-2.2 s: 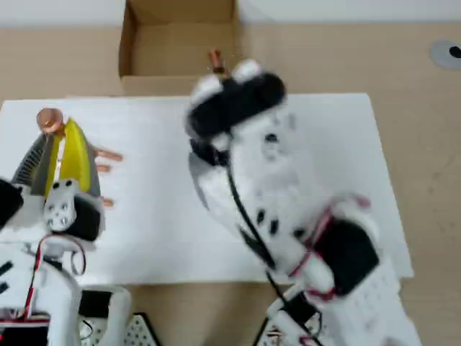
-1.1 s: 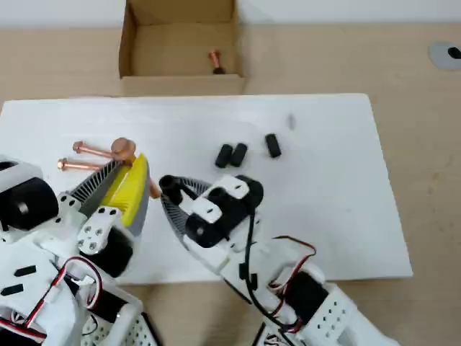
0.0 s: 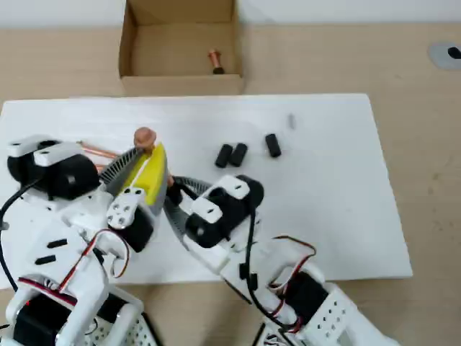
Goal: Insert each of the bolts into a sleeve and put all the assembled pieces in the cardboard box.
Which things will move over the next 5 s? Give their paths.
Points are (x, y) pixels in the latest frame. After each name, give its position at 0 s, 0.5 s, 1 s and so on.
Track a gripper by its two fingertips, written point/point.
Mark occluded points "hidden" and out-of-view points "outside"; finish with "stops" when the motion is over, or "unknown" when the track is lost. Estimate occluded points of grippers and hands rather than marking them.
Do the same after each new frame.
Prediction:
copper bolt: (156, 158) (153, 157) (148, 156) (152, 158) (158, 157) (155, 155) (155, 155) (157, 145) (173, 132) (176, 132) (170, 139)
black sleeve: (173, 191) (171, 190) (171, 189) (172, 190) (174, 191) (175, 192) (174, 191) (172, 179) (178, 165) stops
left gripper: (144, 147)/(161, 143) (140, 146)/(156, 142) (135, 144)/(151, 140) (140, 146)/(157, 142) (147, 145)/(162, 143) (150, 154)/(170, 150) (146, 160)/(169, 160) (114, 171)/(140, 173) (89, 178)/(118, 181) (114, 171)/(141, 173) (149, 159)/(174, 160)
right gripper: (164, 196)/(179, 177) (162, 195)/(178, 177) (161, 193)/(177, 177) (162, 195)/(178, 177) (165, 197)/(179, 177) (167, 197)/(181, 177) (166, 197)/(180, 177) (162, 181)/(178, 165) (168, 167)/(186, 152) (168, 168)/(185, 151) (170, 171)/(185, 152)

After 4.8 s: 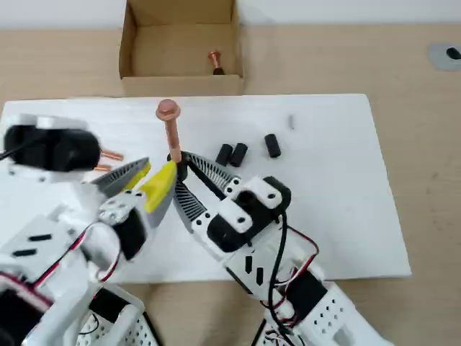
copper bolt: (171, 133) (167, 148) (173, 153) (193, 143) (210, 136) hidden hidden hidden hidden hidden hidden
black sleeve: (178, 166) (178, 166) (184, 162) (199, 151) (210, 143) hidden hidden hidden hidden hidden hidden
left gripper: (149, 159)/(174, 161) (150, 159)/(175, 160) (150, 162)/(176, 162) (149, 168)/(175, 168) (142, 176)/(166, 176) (104, 190)/(128, 188) (67, 204)/(91, 200) (51, 206)/(75, 198) (41, 190)/(62, 177) (30, 182)/(46, 170) (30, 189)/(46, 181)
right gripper: (169, 170)/(186, 152) (171, 173)/(184, 153) (176, 168)/(190, 149) (188, 152)/(206, 137) (197, 132)/(218, 122) (197, 98)/(216, 91) (196, 65)/(213, 60) (197, 63)/(214, 59) (198, 69)/(215, 65) stops

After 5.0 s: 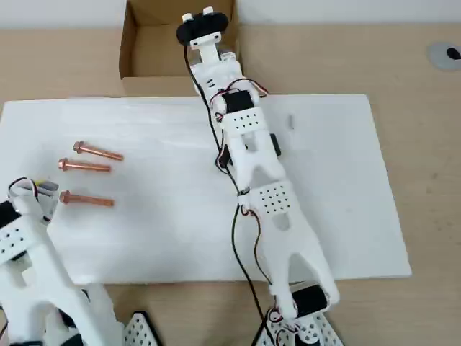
copper bolt: (86, 199) (86, 199) (85, 198) (82, 198) (65, 191) (59, 179) (64, 166) (68, 157) (71, 159) stops
left gripper: (30, 189)/(46, 181) (61, 180)/(66, 202) (68, 183)/(69, 204) (71, 185)/(68, 204) (55, 176)/(52, 190) (47, 155)/(54, 152) (49, 149)/(64, 141) (52, 148)/(67, 143) (56, 149)/(69, 143) stops
right gripper: (199, 71)/(215, 66) (199, 72)/(216, 68) (198, 72)/(217, 67) (198, 72)/(219, 67) (198, 72)/(220, 66) (211, 65)/(235, 61) (252, 74)/(279, 73) (268, 109)/(294, 108) (263, 139)/(288, 137) (264, 146)/(287, 143) (270, 149)/(287, 144)

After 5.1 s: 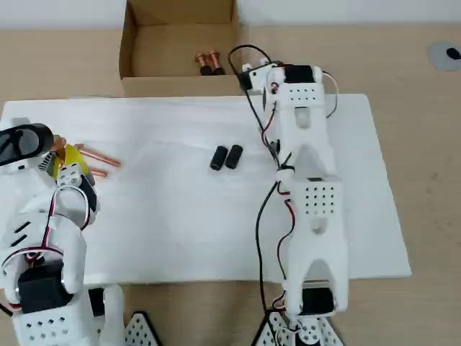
copper bolt: (71, 159) (68, 154) (42, 136) (47, 133) (55, 134) (100, 132) (176, 116) (198, 119) (195, 128) (194, 133) (194, 138)
black sleeve: (278, 147) (275, 141) hidden hidden (272, 80) (276, 160) (233, 172) (209, 175) stops
left gripper: (56, 149)/(70, 144) (50, 144)/(65, 138) (16, 128)/(32, 115) (21, 128)/(39, 112) (30, 130)/(49, 114) (79, 122)/(98, 111) (162, 97)/(184, 93) (186, 98)/(207, 98) (181, 110)/(202, 110) (180, 116)/(201, 116) (179, 123)/(199, 121)
right gripper: (271, 149)/(287, 144) (267, 143)/(284, 138) (247, 85)/(265, 78) (246, 54)/(270, 43) (255, 84)/(281, 72) (261, 161)/(287, 152) (221, 174)/(242, 161) (198, 179)/(216, 162) stops

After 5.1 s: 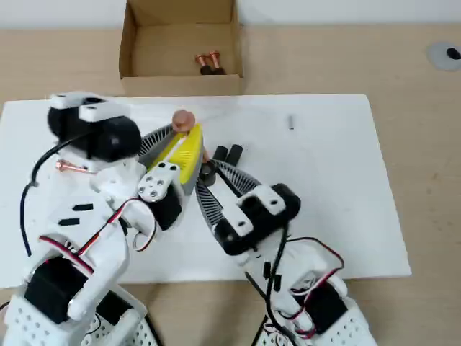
copper bolt: (194, 139) (194, 143) (192, 147) (192, 149) (192, 150) (190, 149) (189, 149) (188, 150) (198, 153) (188, 151) (181, 150)
left gripper: (179, 124)/(199, 123) (178, 128)/(200, 126) (174, 134)/(197, 132) (173, 138)/(196, 137) (173, 139)/(196, 138) (172, 139)/(195, 138) (171, 139)/(194, 139) (170, 139)/(193, 139) (181, 141)/(204, 143) (171, 138)/(195, 140) (164, 138)/(188, 140)

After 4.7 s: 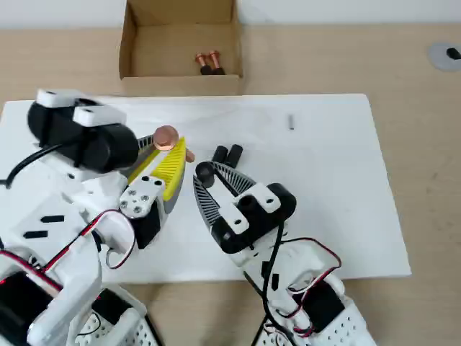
copper bolt: (177, 147) (184, 152) (190, 156) (195, 160) (194, 153) (194, 151) (195, 154) (195, 158) (198, 162) (202, 164) (205, 169)
left gripper: (160, 136)/(184, 137) (167, 139)/(190, 141) (174, 143)/(197, 146) (180, 145)/(203, 149) (179, 140)/(201, 141) (180, 139)/(201, 139) (181, 143)/(202, 143) (181, 147)/(202, 147) (184, 152)/(205, 152) (191, 171)/(210, 176) (180, 188)/(201, 197)

